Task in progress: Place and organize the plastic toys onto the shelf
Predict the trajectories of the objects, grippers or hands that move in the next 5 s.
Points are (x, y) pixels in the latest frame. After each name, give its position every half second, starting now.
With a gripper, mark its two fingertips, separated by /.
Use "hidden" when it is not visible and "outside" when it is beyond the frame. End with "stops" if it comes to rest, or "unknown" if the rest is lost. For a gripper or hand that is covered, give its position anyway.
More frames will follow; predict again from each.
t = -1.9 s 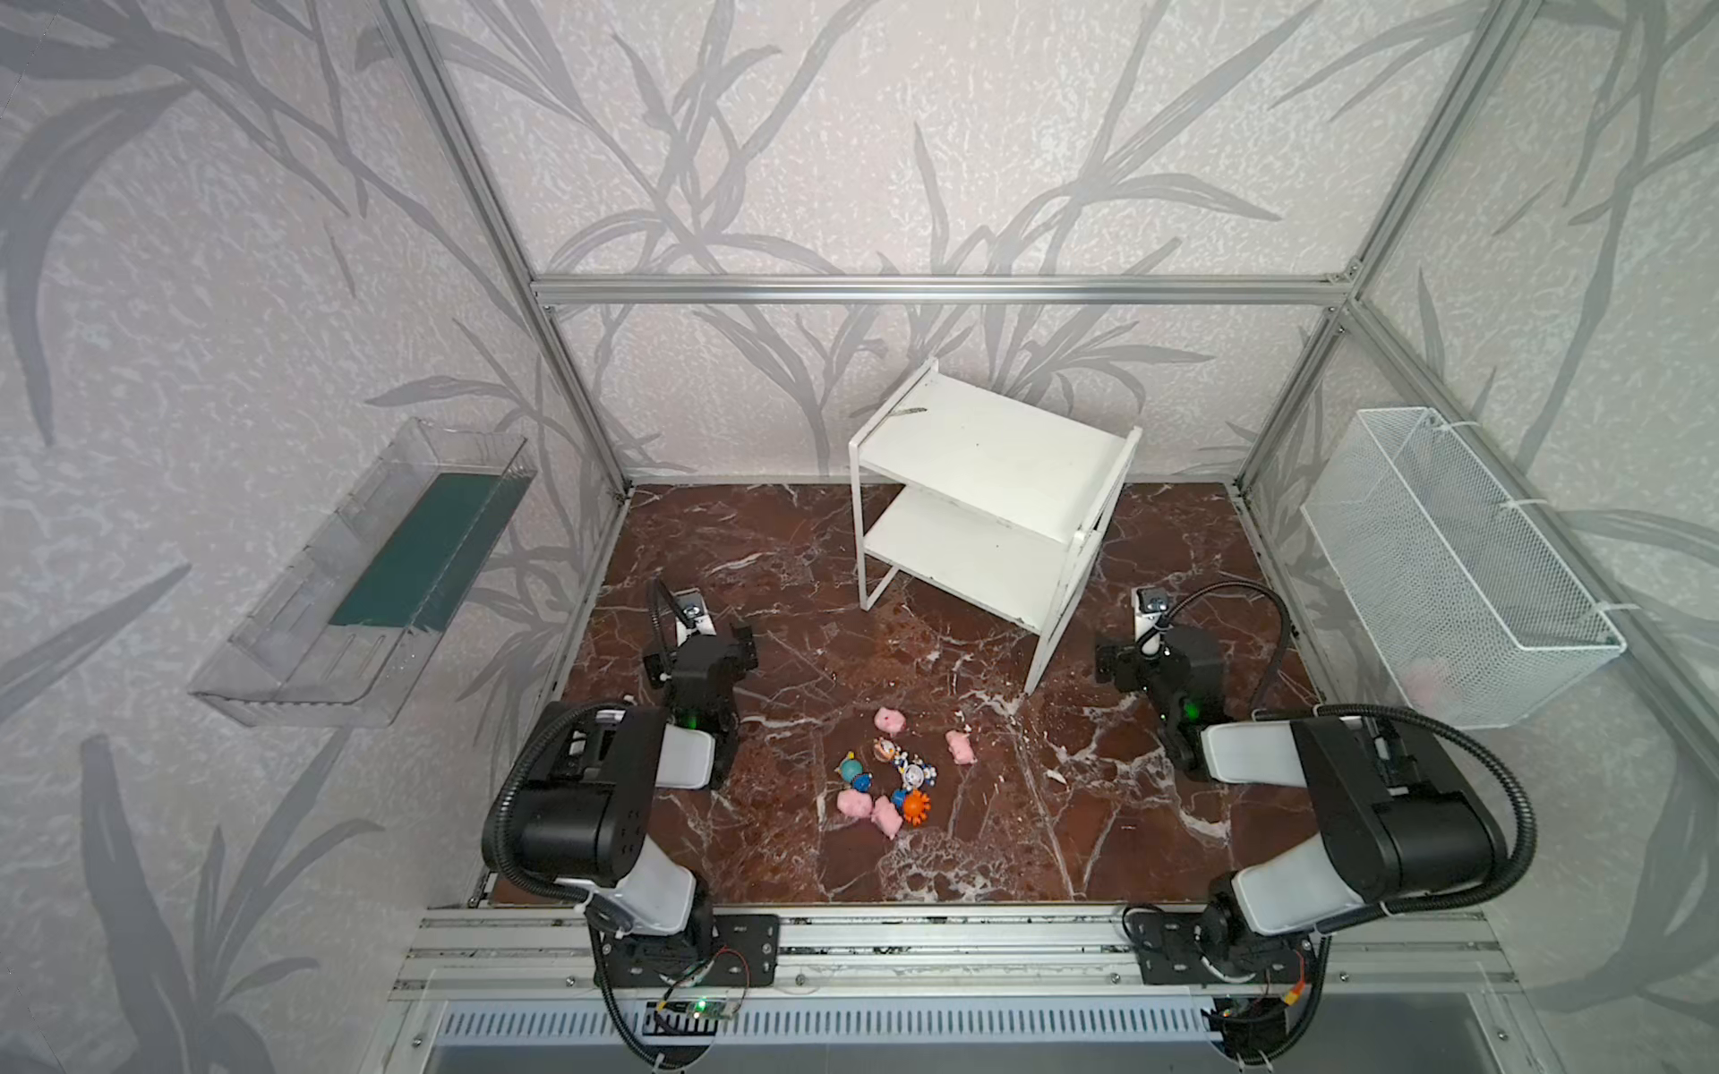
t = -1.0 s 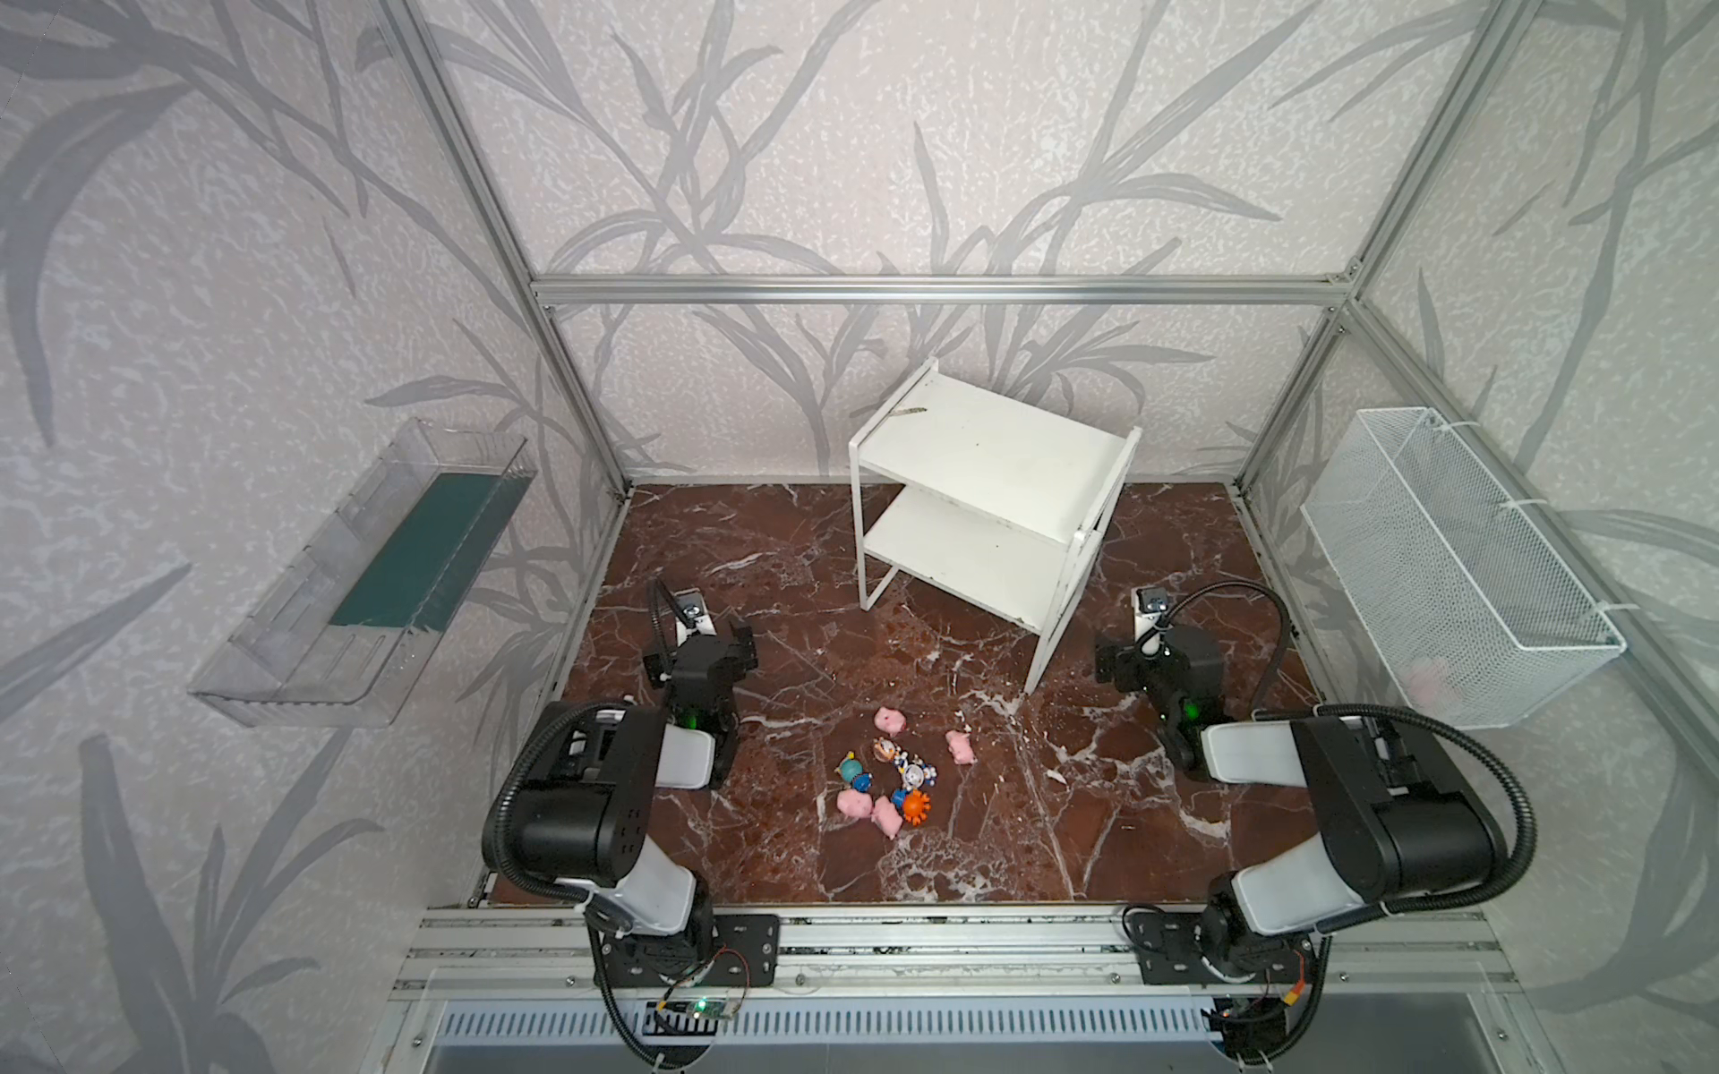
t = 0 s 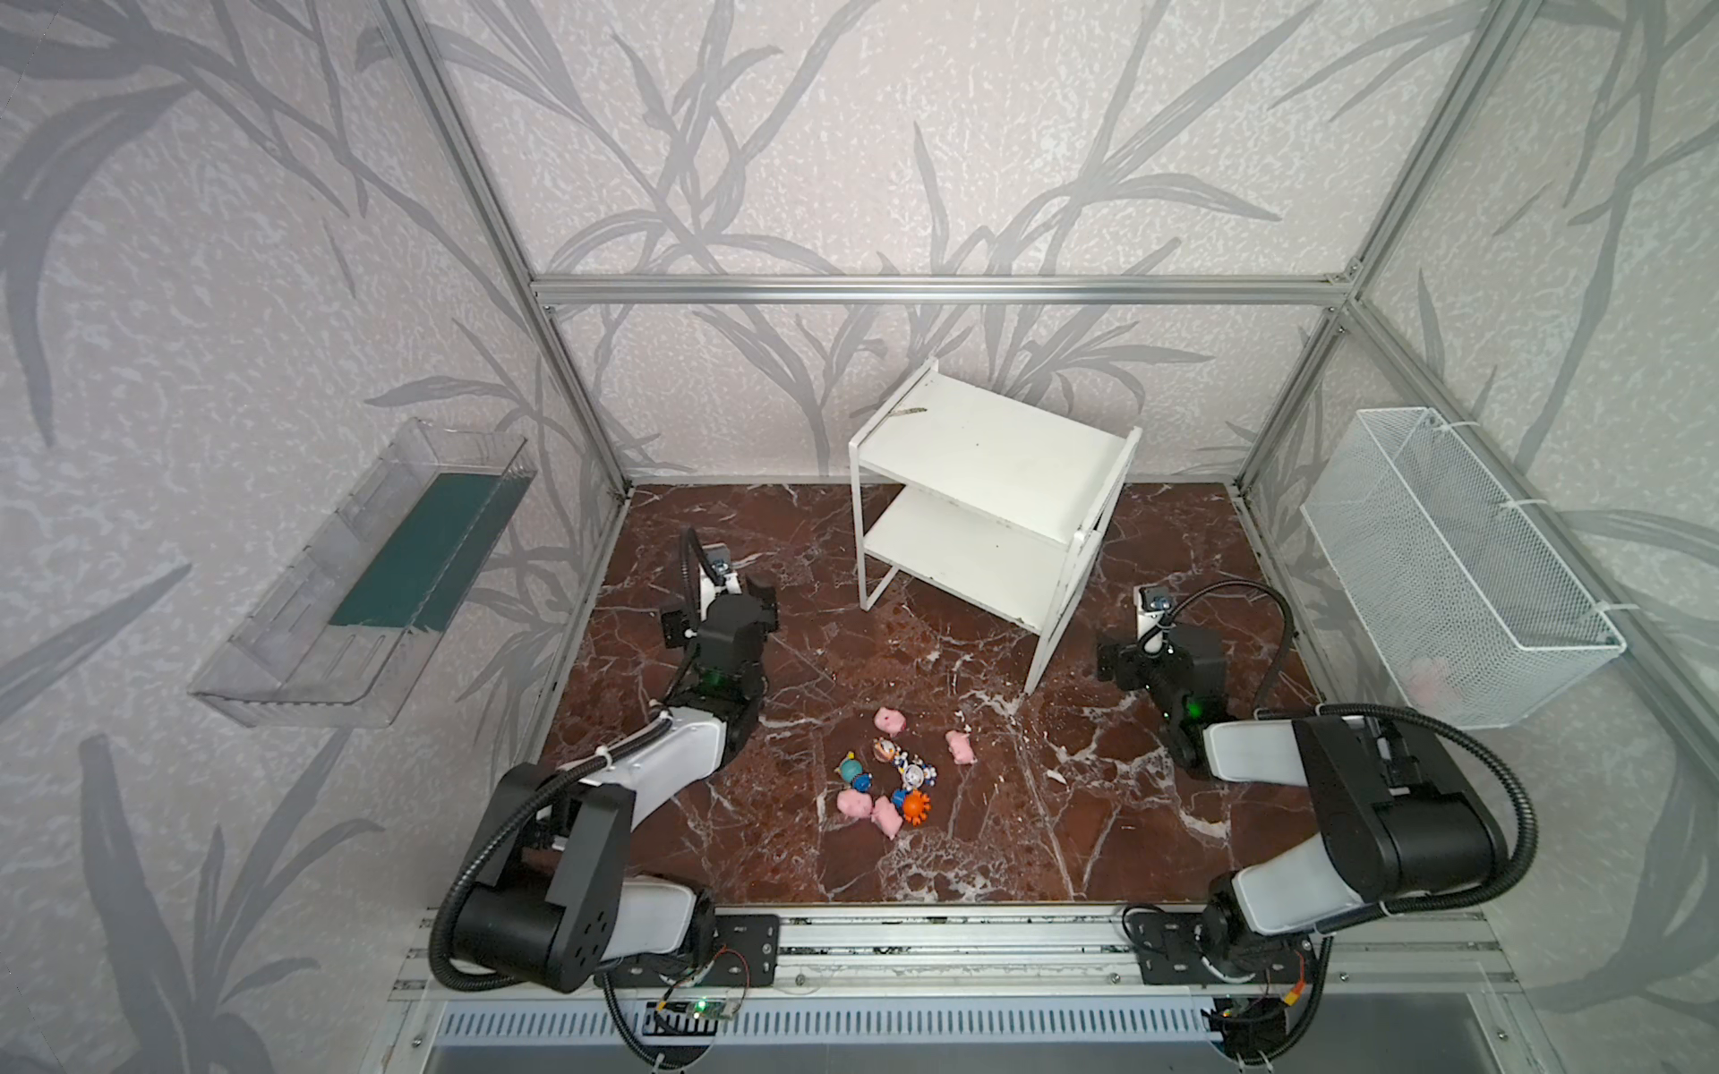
pink toy pig: (959, 746) (959, 746) (959, 746) (959, 746) (959, 746) (957, 746) (945, 744) (947, 737) (956, 757) (952, 795) (947, 811)
left gripper: (669, 612)/(768, 585) (714, 642)/(835, 628) (781, 670)/(838, 671) (817, 670)/(855, 680) (830, 669)/(860, 682) (832, 669)/(862, 682) (833, 669)/(864, 682) (835, 669)/(867, 682) (859, 685)/(892, 698) (911, 767)/(939, 790) (930, 808)/(950, 836)
right gripper: (1104, 639)/(1190, 631) (1123, 599)/(1201, 588) (1094, 705)/(1137, 685) (1012, 769)/(1040, 740) (971, 772)/(989, 740) (961, 761)/(973, 729) (946, 760)/(959, 730) (947, 753)/(958, 730) (962, 773)/(972, 752) (957, 814)/(968, 788) (954, 828)/(963, 801)

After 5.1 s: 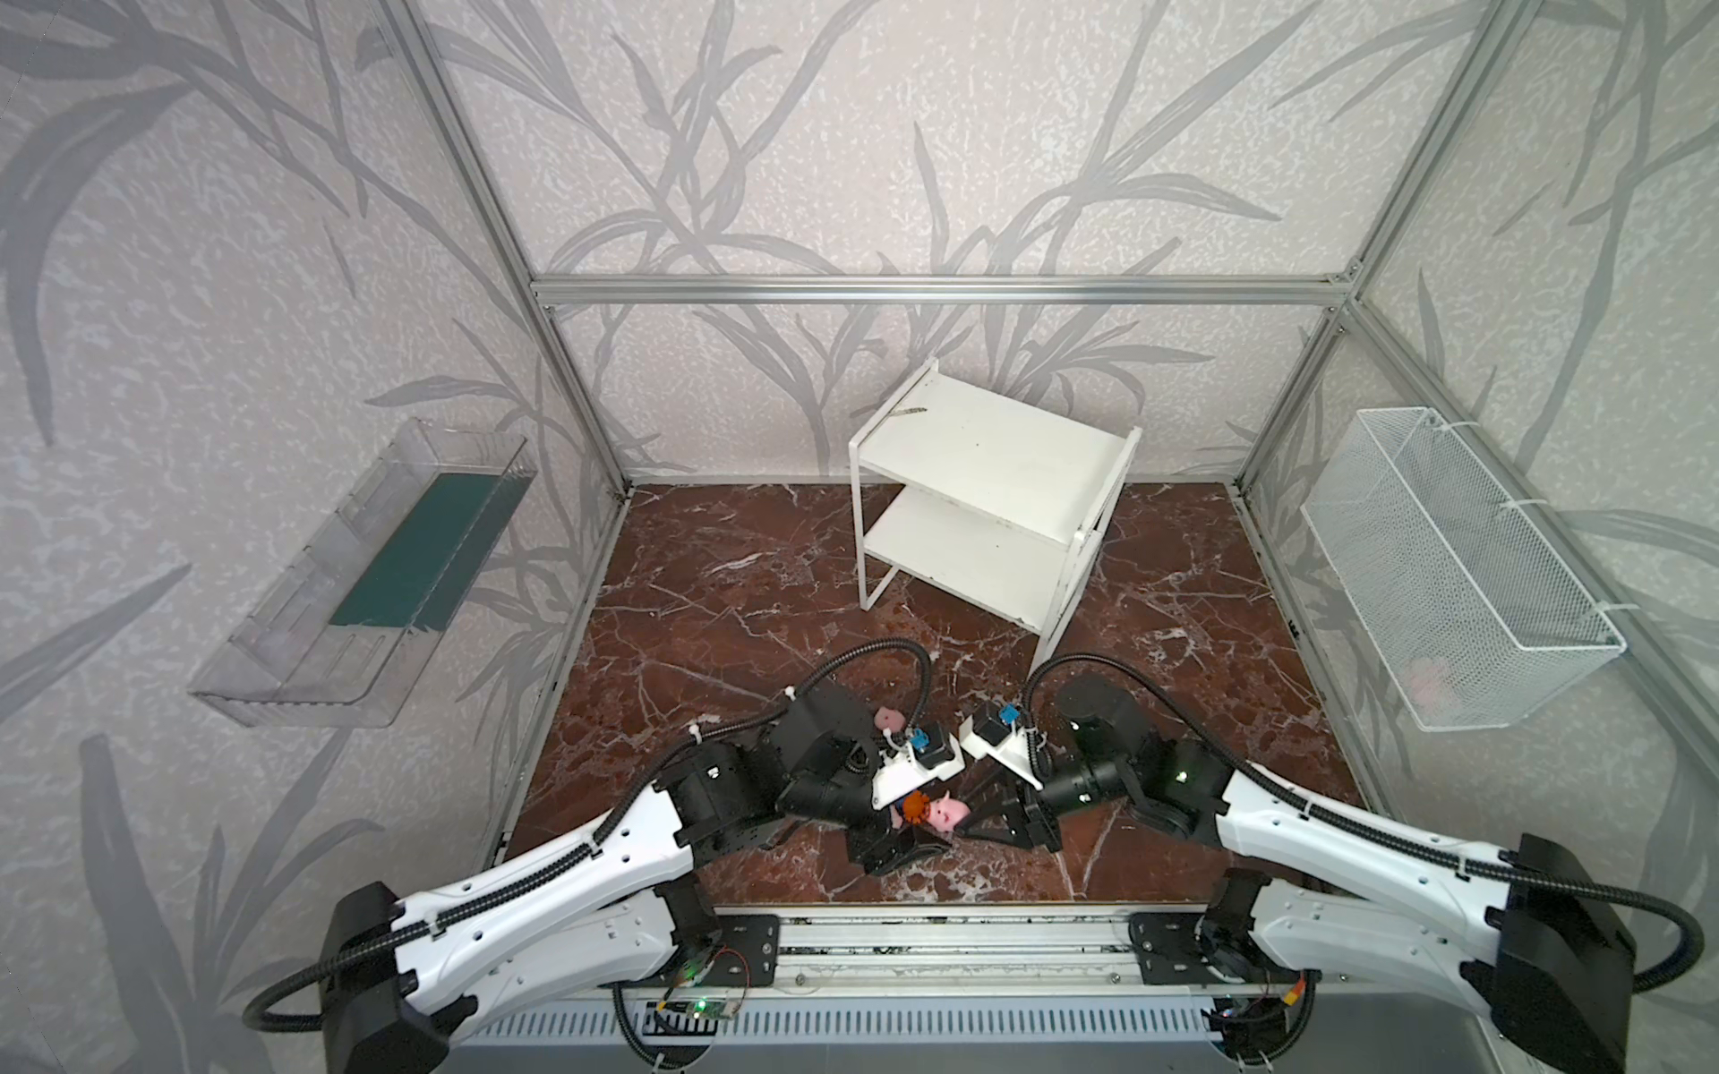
pink toy pig: (945, 814) (948, 814) (946, 780) (948, 677) (935, 573) (921, 534) (908, 534) stops
left gripper: (932, 814)/(951, 843) (935, 805)/(948, 830) (932, 772)/(944, 794) (936, 675)/(951, 692) (924, 573)/(943, 587) (910, 537)/(932, 547) (897, 537)/(919, 545) (894, 537)/(916, 545) (886, 539)/(916, 549) (877, 546)/(912, 557) (828, 589)/(876, 595)
right gripper: (954, 830)/(962, 803) (954, 835)/(967, 797) (976, 817)/(987, 762) (1000, 786)/(1041, 742) (1005, 779)/(1057, 738) (1005, 779)/(1058, 738) (1005, 779)/(1058, 738) (1005, 779)/(1058, 738) (1005, 779)/(1058, 738) (1005, 781)/(1054, 738) (977, 792)/(1023, 749)

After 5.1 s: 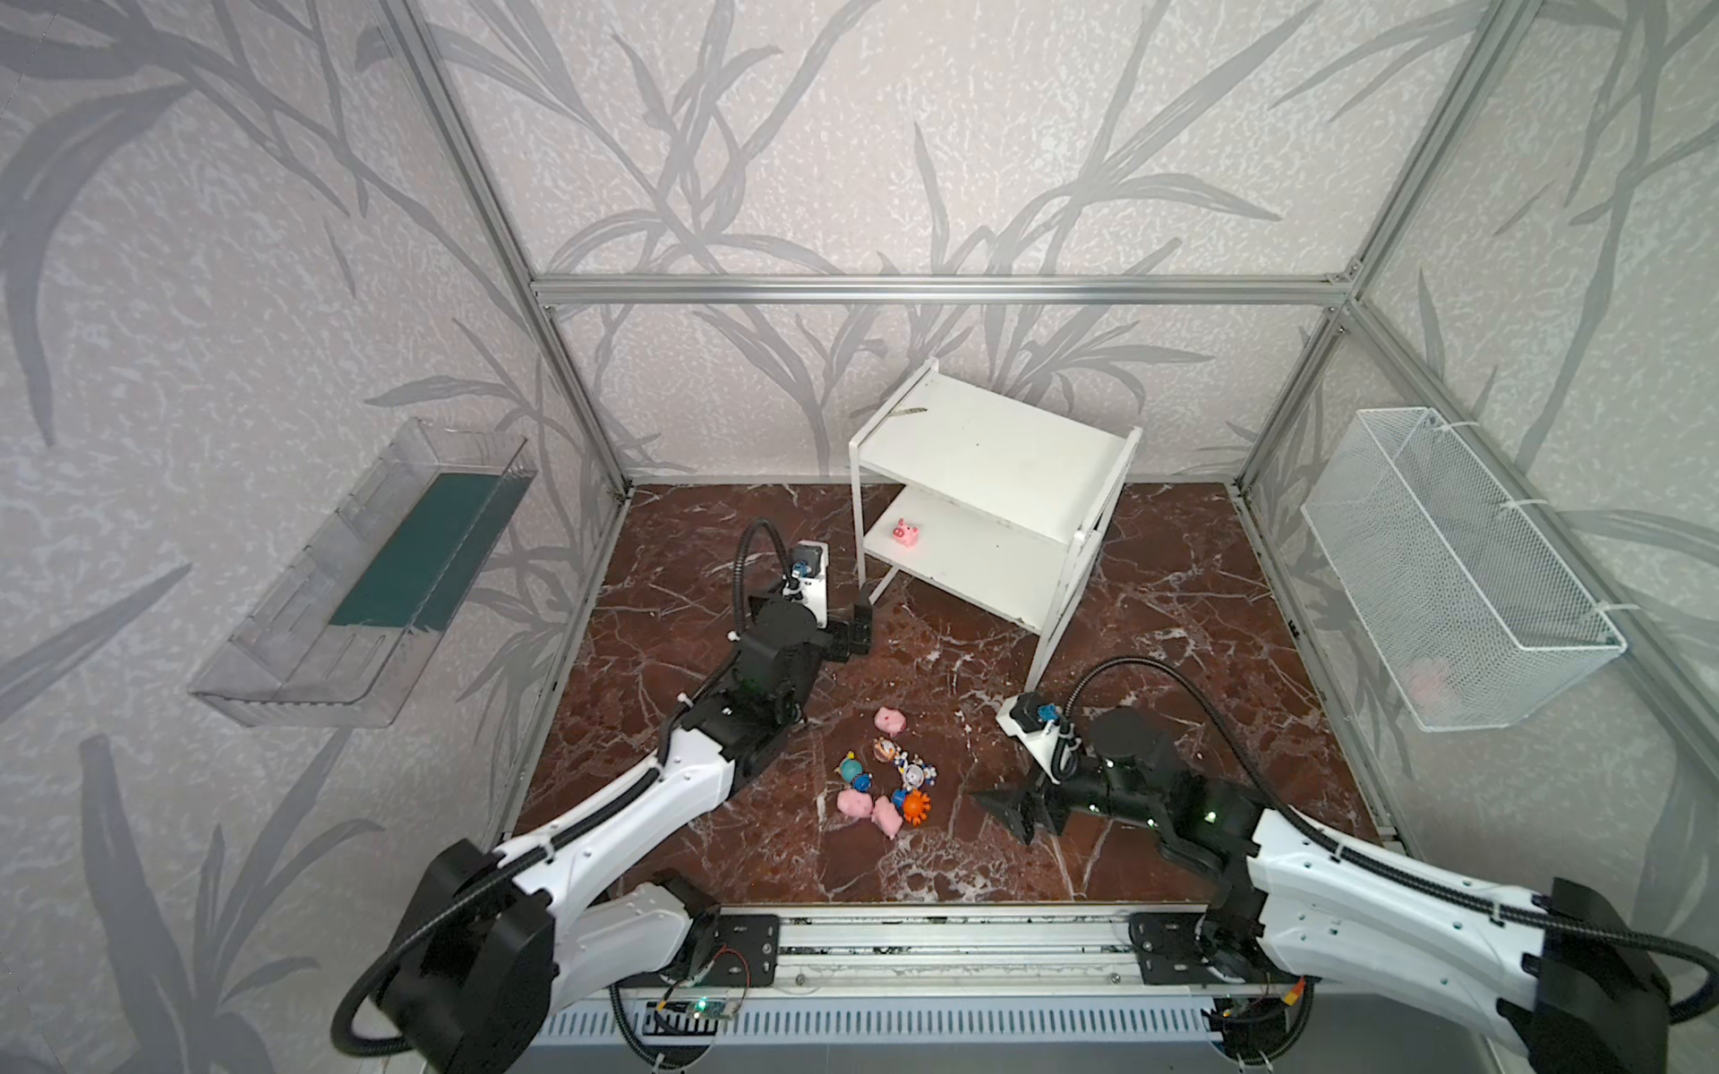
pink toy pig: (889, 720) (889, 720) (889, 720) (884, 712) (883, 706) (879, 706) (913, 715) (961, 728) hidden hidden (997, 773)
left gripper: (817, 599)/(868, 604) (768, 671)/(817, 666) (763, 682)/(808, 679) (763, 682)/(808, 679) (763, 682)/(808, 679) (763, 682)/(808, 679) (764, 680)/(809, 677) (765, 678)/(811, 673) (767, 675)/(813, 670) stops
right gripper: (970, 795)/(1015, 752) (937, 779)/(959, 741) (905, 746)/(924, 717) (886, 730)/(902, 703) (884, 723)/(899, 698) (877, 720)/(893, 698) (909, 729)/(925, 708) (958, 743)/(974, 724) (972, 779)/(991, 759) (986, 796)/(1014, 775) (1019, 780)/(1057, 759)

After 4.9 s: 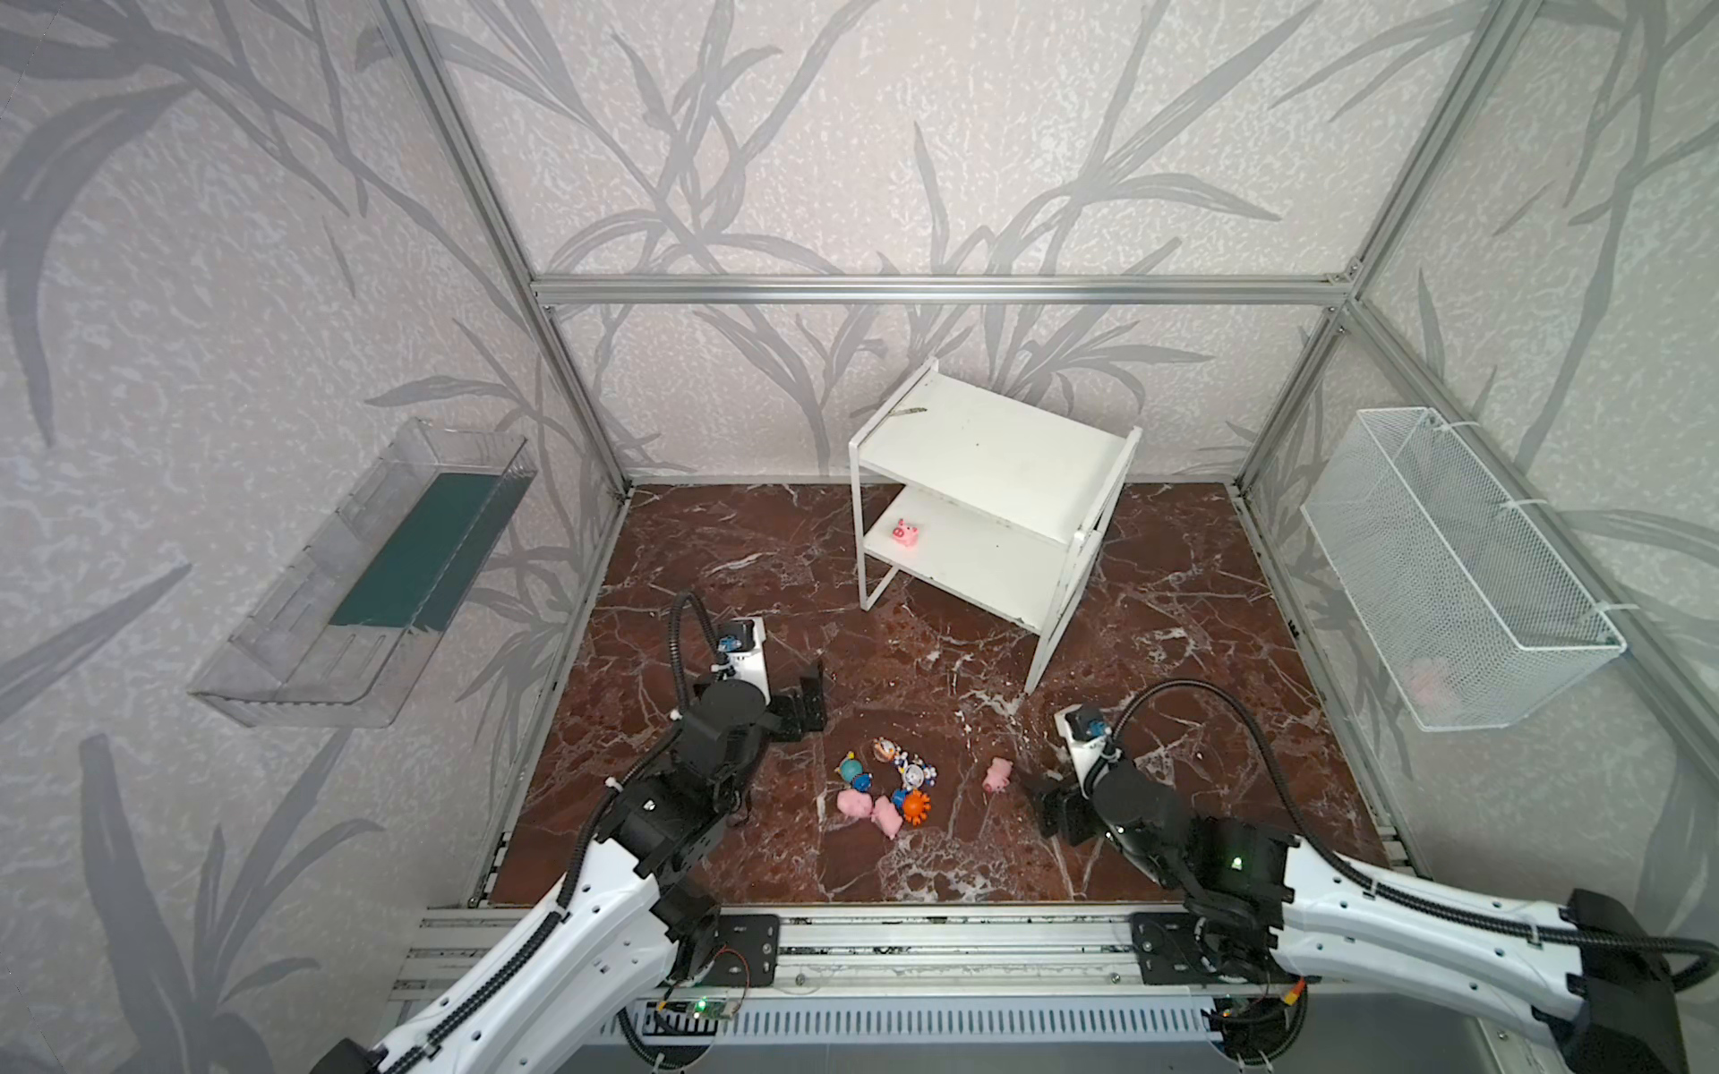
left gripper: (771, 669)/(819, 663) (776, 666)/(825, 661) (776, 666)/(825, 661) (868, 702)/(906, 712) (959, 739)/(988, 763) (980, 752)/(1007, 771) (987, 754)/(1014, 771) (993, 757)/(1013, 771) (993, 756)/(1012, 770) (978, 738)/(998, 753) (934, 681)/(956, 692)
right gripper: (1018, 779)/(1058, 760) (1021, 784)/(1050, 754) (997, 773)/(1023, 749) (1016, 765)/(1049, 743) (1036, 756)/(1075, 737) (1058, 754)/(1107, 738) (1058, 759)/(1111, 738) (1056, 760)/(1112, 738) (1054, 761)/(1110, 739) (1046, 765)/(1100, 741) (1038, 765)/(1093, 738)

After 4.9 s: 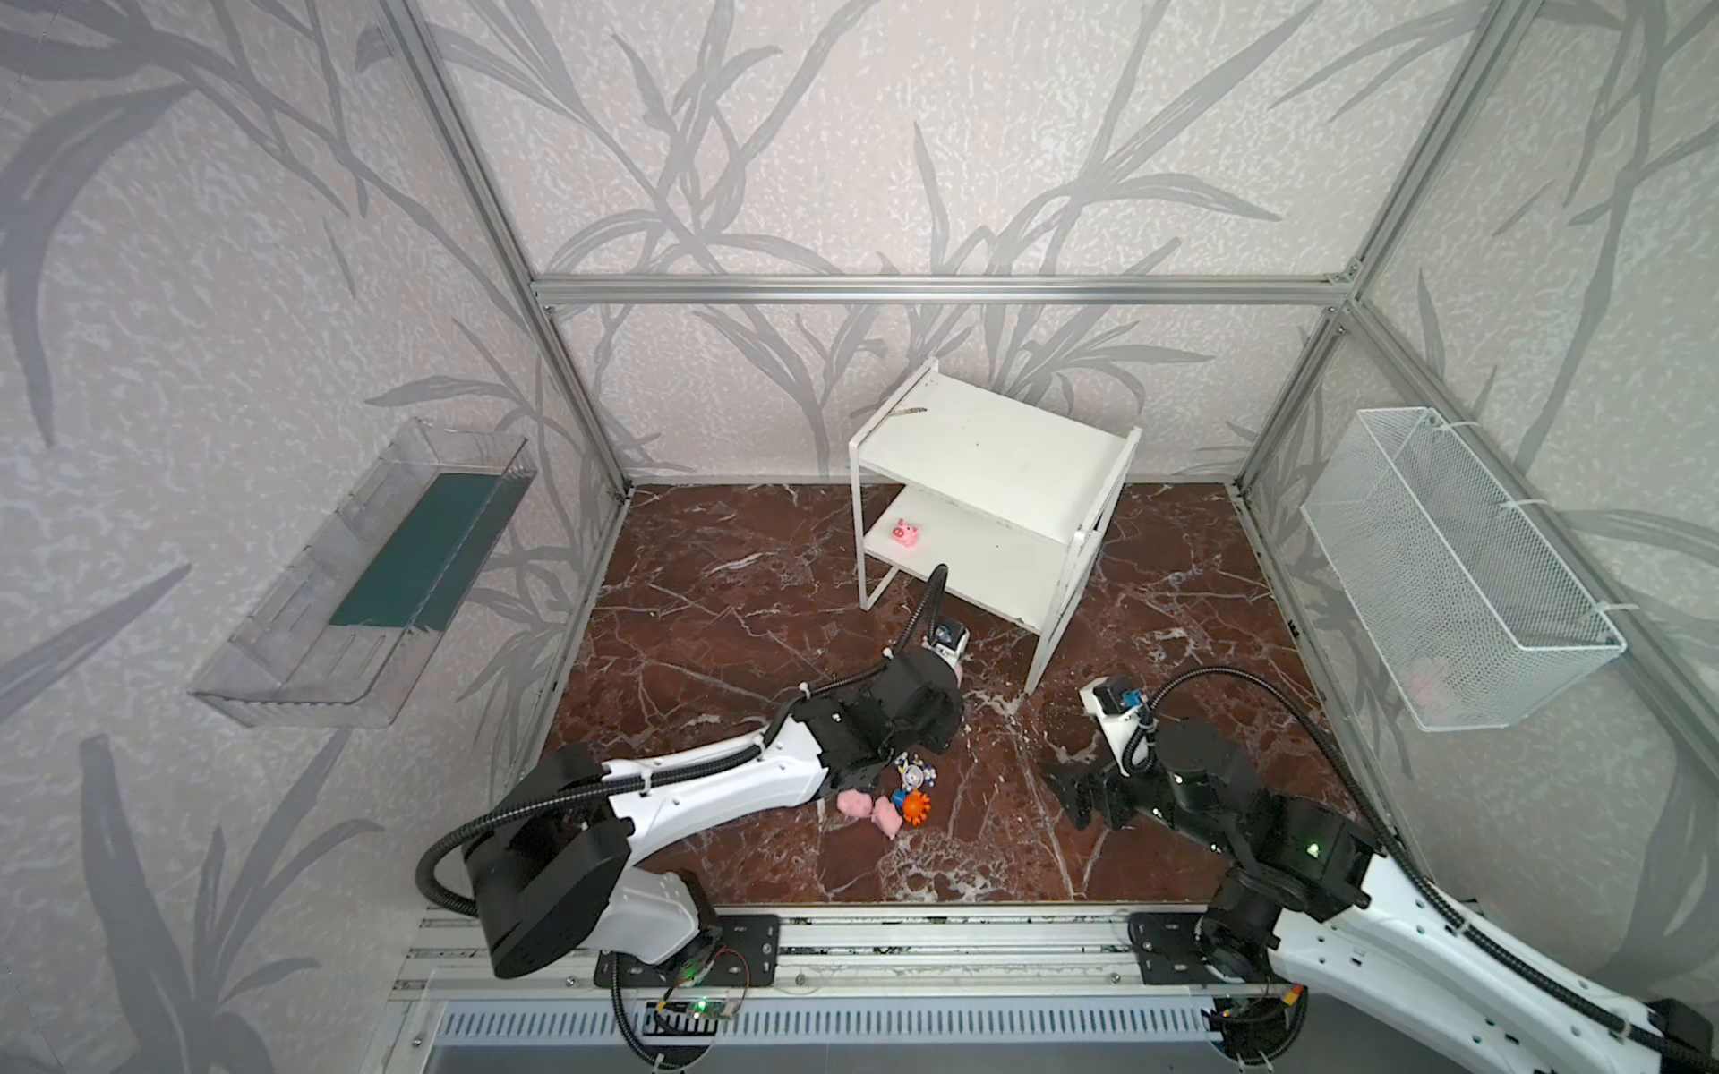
pink toy pig: hidden (935, 618) (945, 587) (950, 567) stops
left gripper: (937, 695)/(959, 706) (921, 623)/(943, 634) (933, 593)/(953, 603) (939, 572)/(959, 582) (935, 569)/(959, 577) (907, 583)/(939, 590) (850, 616)/(889, 622) (802, 659)/(846, 661) (799, 680)/(844, 678) (843, 654)/(885, 659) (888, 623)/(928, 634)
right gripper: (1039, 765)/(1093, 738) (1034, 765)/(1091, 738) (1036, 767)/(1092, 740) (1037, 768)/(1093, 741) (1037, 768)/(1093, 741) (1019, 753)/(1073, 727) (975, 717)/(1024, 692) (931, 673)/(975, 650) (919, 657)/(962, 635) (961, 704)/(1007, 681) (1013, 738)/(1065, 716)

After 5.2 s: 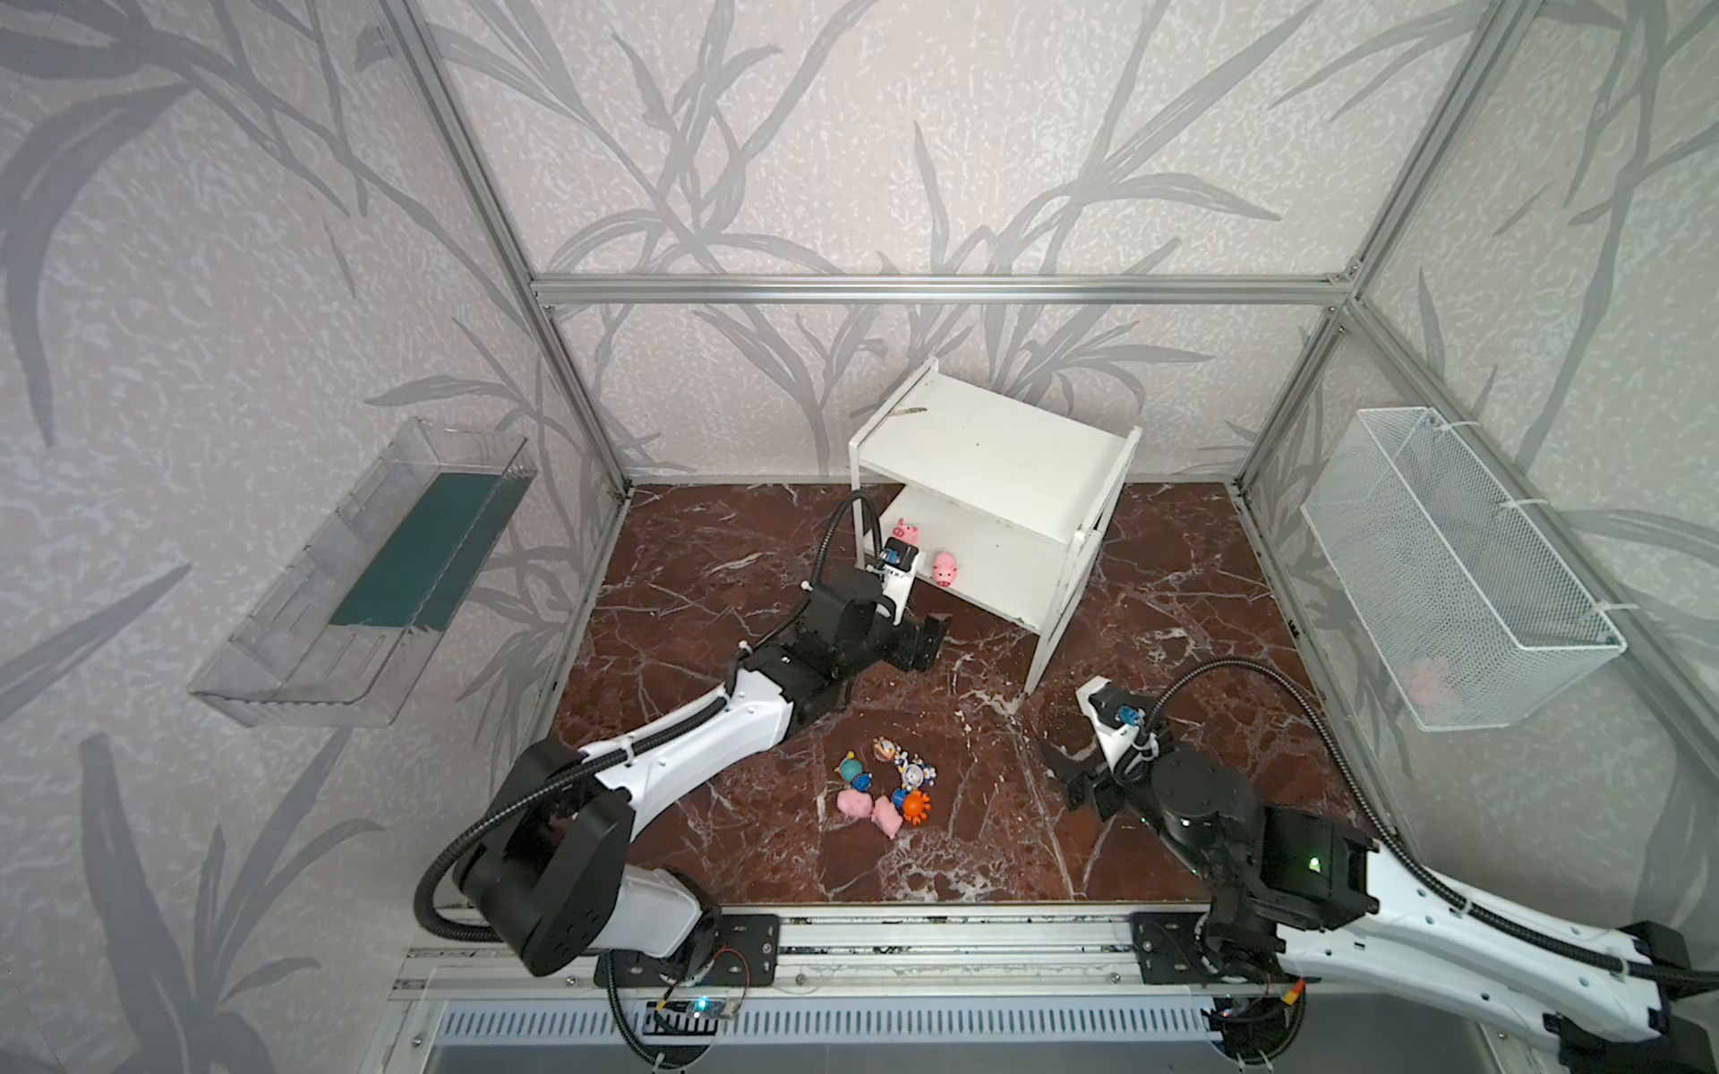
pink toy pig: (945, 567) (945, 567) (945, 567) (948, 565) (965, 576) (995, 591) (1015, 590) (1026, 587) stops
left gripper: (905, 607)/(945, 620) (929, 572)/(967, 585) (927, 567)/(962, 577) (935, 568)/(956, 579) (952, 576)/(971, 589) (985, 591)/(1004, 604) (1004, 590)/(1023, 604) (1014, 587)/(1033, 601) (1015, 588)/(1039, 605) (994, 601)/(1026, 619) (932, 642)/(964, 655)
right gripper: (1039, 744)/(1096, 722) (1061, 757)/(1117, 733) (1061, 757)/(1117, 733) (1062, 757)/(1118, 733) (1065, 754)/(1125, 733) (1070, 752)/(1135, 733) (1074, 752)/(1142, 733) (1074, 752)/(1142, 733) (1073, 752)/(1142, 733) (1064, 757)/(1131, 736) (1034, 776)/(1088, 746)

